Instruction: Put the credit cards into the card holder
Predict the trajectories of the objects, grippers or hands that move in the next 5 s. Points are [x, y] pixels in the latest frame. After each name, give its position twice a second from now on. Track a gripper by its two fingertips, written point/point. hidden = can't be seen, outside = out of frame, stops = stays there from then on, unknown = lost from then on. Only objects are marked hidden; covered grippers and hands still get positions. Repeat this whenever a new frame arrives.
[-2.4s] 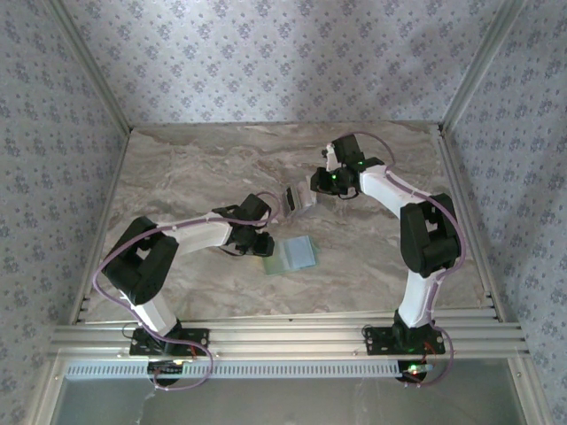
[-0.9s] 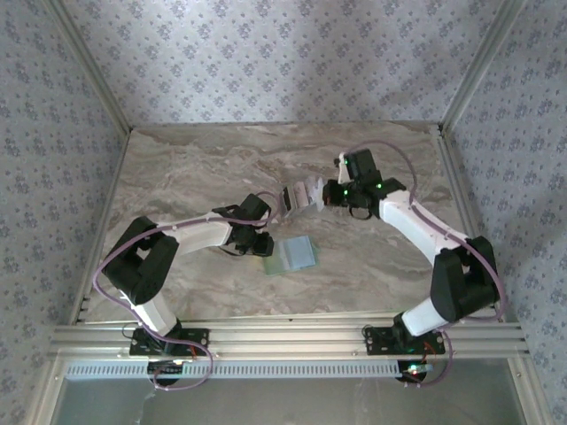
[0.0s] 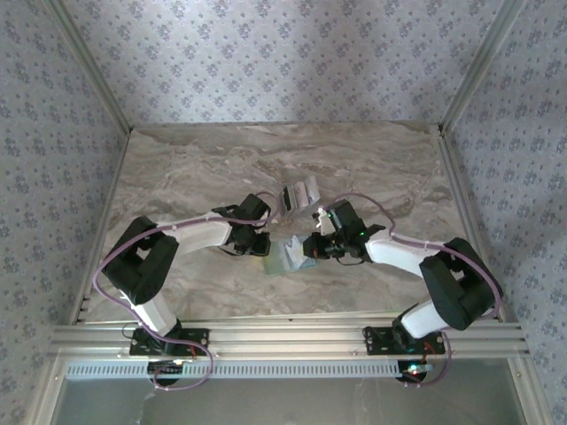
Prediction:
white patterned credit card: [296, 251] [294, 252] [293, 256] [292, 257] [291, 255] [288, 254] [286, 256] stops
robot's left gripper: [262, 251]/[266, 252] [262, 251]/[266, 252] [262, 251]/[266, 252] [262, 251]/[265, 252] [262, 251]/[265, 252] [262, 251]/[265, 252] [261, 250]/[265, 251] [258, 247]/[262, 247] [258, 263]/[258, 263] stops
robot's right gripper: [302, 251]/[303, 251] [299, 254]/[299, 254] [299, 259]/[300, 259] [300, 261]/[301, 261] [298, 256]/[298, 256] [296, 255]/[296, 255] [294, 258]/[294, 258] stops

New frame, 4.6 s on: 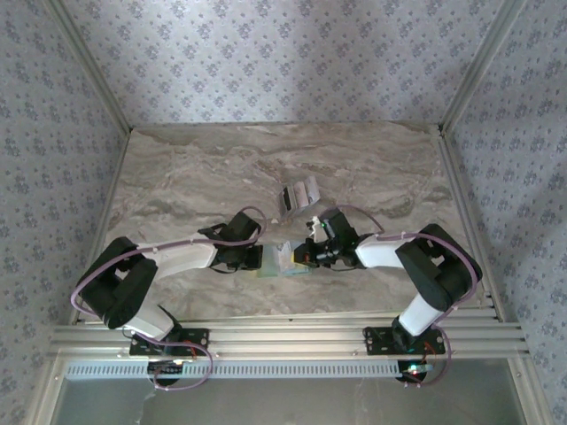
white patterned credit card: [284, 258] [283, 258] [280, 259] [278, 259] [275, 259] stops
robot's right gripper: [292, 260]/[292, 260] [291, 260]/[292, 260] [289, 261]/[289, 261] [281, 262]/[282, 262] [275, 262]/[280, 263] [288, 251]/[299, 249] [292, 249]/[303, 245] [293, 247]/[298, 246] [295, 248]/[303, 245] [296, 248]/[304, 244] [292, 246]/[300, 242]

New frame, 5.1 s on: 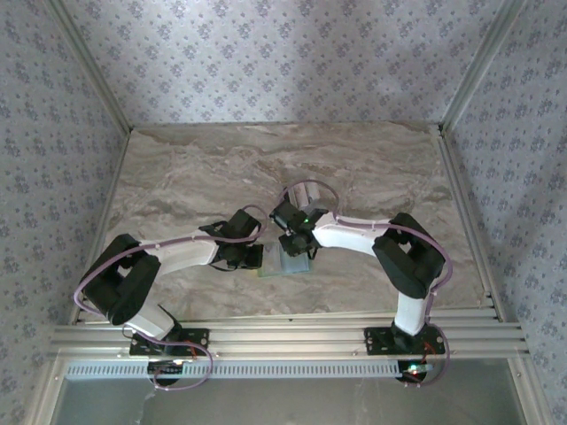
robot's right gripper: [292, 246]/[300, 242] [292, 246]/[300, 243] [294, 244]/[294, 244] [285, 246]/[286, 246] [271, 250]/[274, 249] [260, 250]/[272, 249] [276, 236]/[287, 235] [309, 188]/[325, 189] [305, 186]/[319, 188] [300, 185]/[312, 187] [300, 187]/[311, 190]

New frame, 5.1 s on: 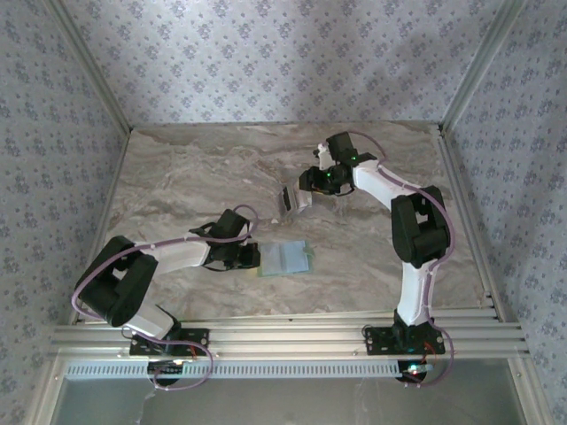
robot's left gripper: [258, 263]/[259, 263] [258, 263]/[259, 263] [258, 263]/[259, 263] [258, 263]/[259, 263] [255, 261]/[256, 261] [252, 230]/[256, 229] [296, 185]/[296, 185] [306, 185]/[306, 185] stops
robot's right gripper: [300, 187]/[310, 189] [302, 186]/[309, 187] [304, 186]/[307, 187] [308, 187]/[310, 187] [314, 188]/[314, 188] stops

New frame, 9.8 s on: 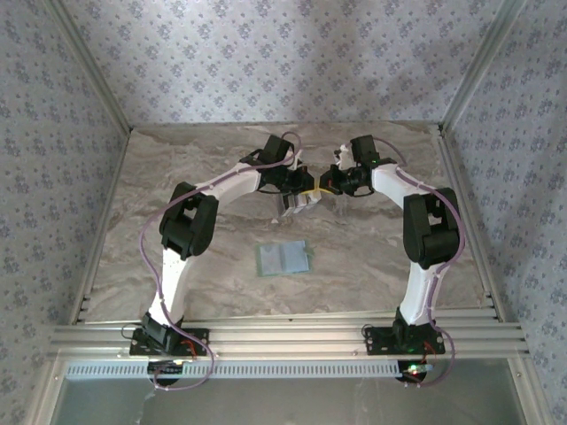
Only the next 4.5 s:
white patterned credit card: [315, 189] [316, 189] [317, 188] [316, 187] [315, 188] [311, 190] [312, 187] [315, 189] [313, 203] [297, 242]
robot's left gripper: [314, 189]/[314, 189] [313, 189]/[314, 189] [313, 189]/[314, 189] [313, 189]/[314, 189] [310, 189]/[311, 189] [307, 190]/[309, 189] [302, 190]/[305, 189] [279, 199]/[287, 197] [250, 232]/[264, 230] [250, 249]/[265, 251]
robot's right gripper: [318, 187]/[319, 187] [320, 185]/[321, 185] [320, 184]/[321, 185] [319, 182]/[320, 183] [319, 184]/[319, 184] [314, 189]/[315, 189] [320, 182]/[320, 182] [327, 177]/[327, 178] [319, 199]/[320, 200] [302, 238]/[303, 238]

